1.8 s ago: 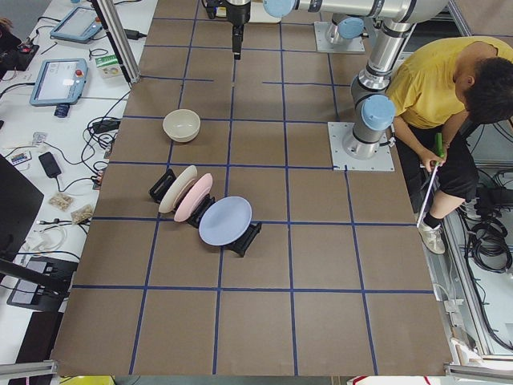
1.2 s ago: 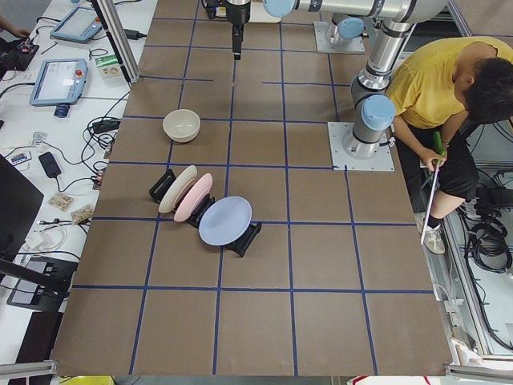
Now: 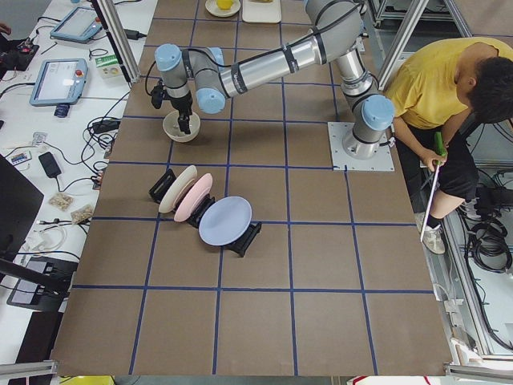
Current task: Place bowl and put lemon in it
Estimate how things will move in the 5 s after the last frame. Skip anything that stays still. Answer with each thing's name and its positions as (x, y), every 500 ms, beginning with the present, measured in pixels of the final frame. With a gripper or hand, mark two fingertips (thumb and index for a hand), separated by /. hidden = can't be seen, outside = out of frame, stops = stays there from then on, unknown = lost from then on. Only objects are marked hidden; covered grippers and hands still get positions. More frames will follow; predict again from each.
cream bowl: (181, 125) (181, 125) (183, 119) (185, 113) (192, 104) (206, 91) (219, 79) (228, 72) stops
right gripper: (187, 134)/(184, 128) (179, 146)/(179, 138) (180, 139)/(180, 132) (182, 130)/(182, 125) (190, 119)/(190, 115) (204, 105)/(204, 101) (219, 92)/(219, 88) (228, 83)/(228, 79) (229, 81)/(229, 76) (230, 78)/(230, 72) (231, 67)/(231, 62)

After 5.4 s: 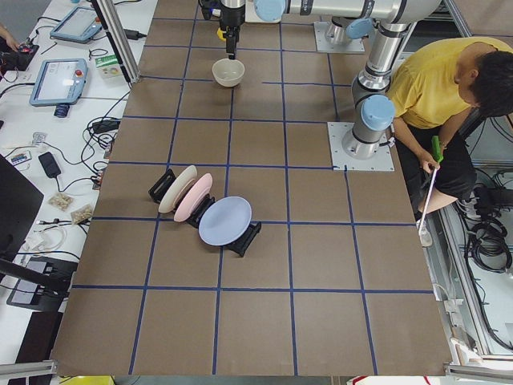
yellow lemon: (226, 34) (227, 49) (228, 63) (228, 71) stops
left gripper: (225, 38)/(225, 31) (225, 53)/(226, 46) (225, 68)/(226, 60) (225, 70)/(225, 62) (223, 59)/(224, 52) (222, 49)/(222, 42) outside outside outside outside outside
hand on the right: outside outside (475, 119)/(467, 124) (473, 118)/(465, 122) (471, 115)/(462, 118) (468, 113)/(460, 115) (471, 116)/(465, 117) (474, 118)/(469, 120) (475, 118)/(471, 121) (472, 114)/(464, 116) (469, 111)/(459, 112)

